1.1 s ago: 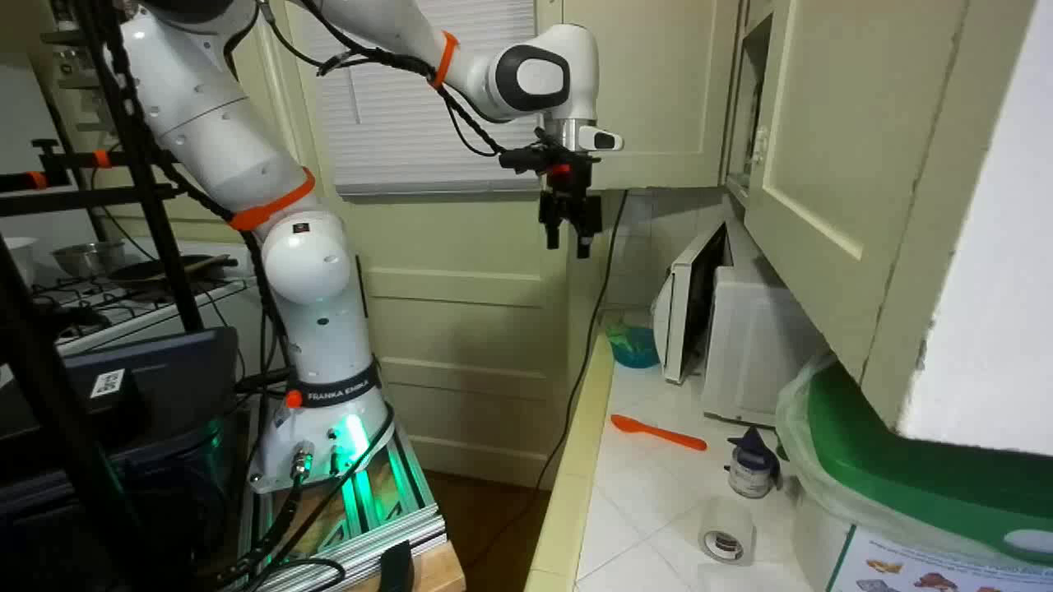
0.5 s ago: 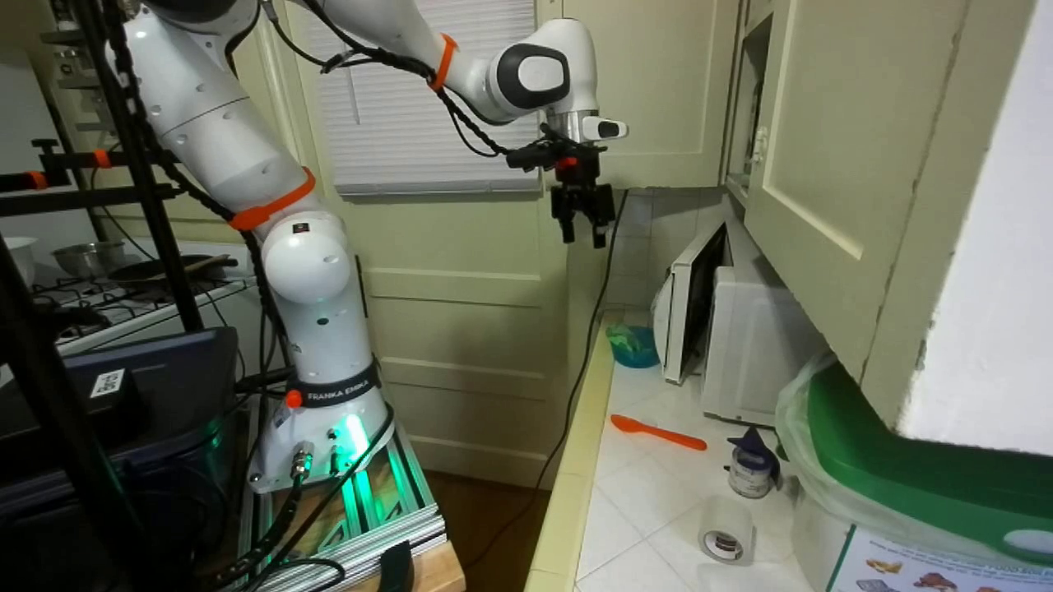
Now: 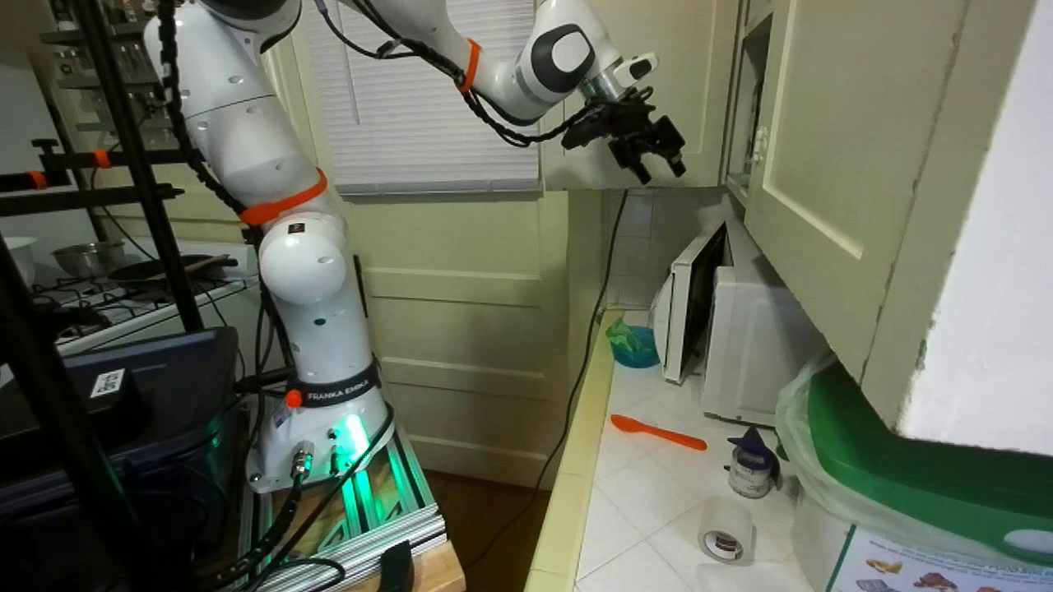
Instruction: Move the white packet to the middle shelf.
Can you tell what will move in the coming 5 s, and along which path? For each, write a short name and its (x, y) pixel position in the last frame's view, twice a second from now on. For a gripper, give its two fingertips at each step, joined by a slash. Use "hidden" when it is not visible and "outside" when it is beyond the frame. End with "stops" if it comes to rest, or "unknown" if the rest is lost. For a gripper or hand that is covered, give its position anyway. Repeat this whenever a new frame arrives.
white packet: hidden hidden hidden hidden hidden hidden hidden (760, 127) (733, 121) (715, 90) (699, 51)
gripper: (682, 173)/(650, 182) (733, 128)/(702, 145) (737, 123)/(707, 140) (751, 112)/(725, 122) (771, 107)/(749, 111) (782, 112)/(769, 114) (777, 117)/(776, 117) (764, 117)/(763, 117) (737, 103)/(737, 103) (716, 68)/(716, 69) (702, 19)/(702, 20)

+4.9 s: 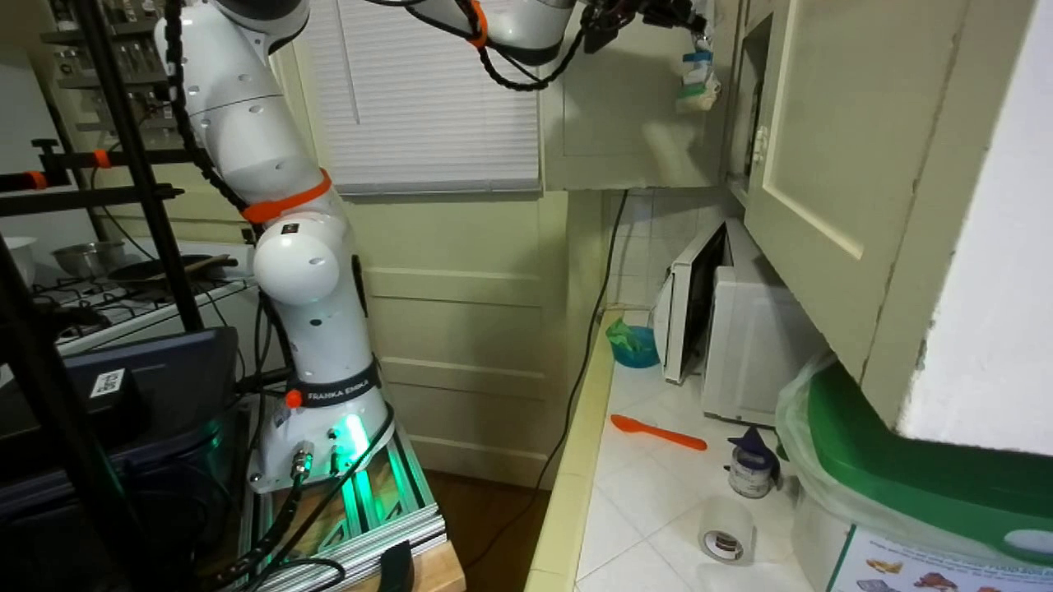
white packet: (699, 56) (695, 18) (698, 21) (706, 3) hidden hidden hidden hidden hidden hidden hidden
gripper: (704, 28)/(704, 28) outside outside outside outside outside outside outside outside outside outside

